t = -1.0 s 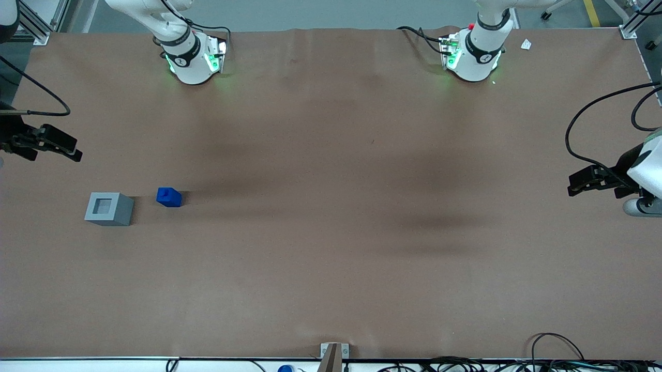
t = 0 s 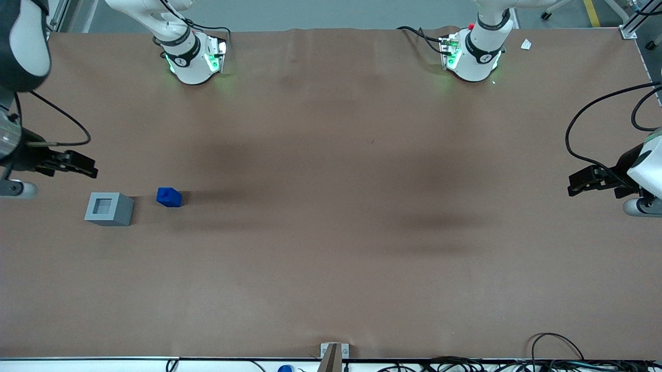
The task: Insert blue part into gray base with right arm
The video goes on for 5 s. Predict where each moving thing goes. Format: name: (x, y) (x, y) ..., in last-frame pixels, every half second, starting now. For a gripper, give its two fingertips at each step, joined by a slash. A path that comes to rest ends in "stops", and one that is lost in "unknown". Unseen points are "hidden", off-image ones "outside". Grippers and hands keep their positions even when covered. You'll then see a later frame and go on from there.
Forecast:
blue part: (170, 196) (170, 196) (170, 196) (170, 196) (170, 196) (169, 197) (155, 201) (124, 205) (94, 203) stops
gripper: (56, 172)/(95, 174) (95, 183)/(128, 184) (121, 188)/(150, 189) (140, 189)/(164, 190) (152, 197)/(174, 197) (159, 196)/(175, 196) (151, 199)/(165, 199) (104, 205)/(119, 206) (81, 201)/(97, 201) stops

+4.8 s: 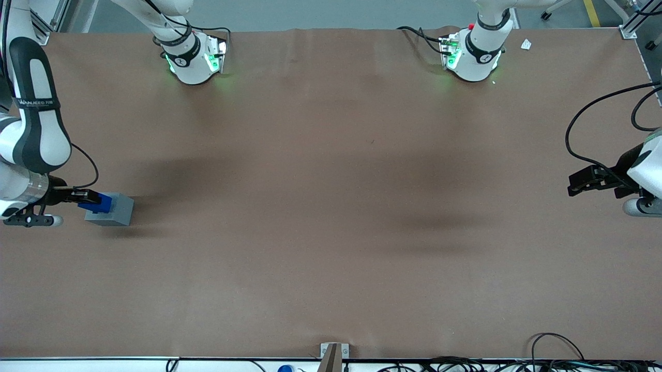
gripper: (85, 201)/(100, 201) (84, 200)/(99, 201) (85, 200)/(100, 201) (83, 200)/(98, 201) (83, 201)/(98, 201) (86, 203)/(100, 204) (84, 203)/(102, 204) (59, 198)/(87, 199) (23, 169)/(57, 170) (16, 132)/(55, 134) (31, 119)/(70, 119)

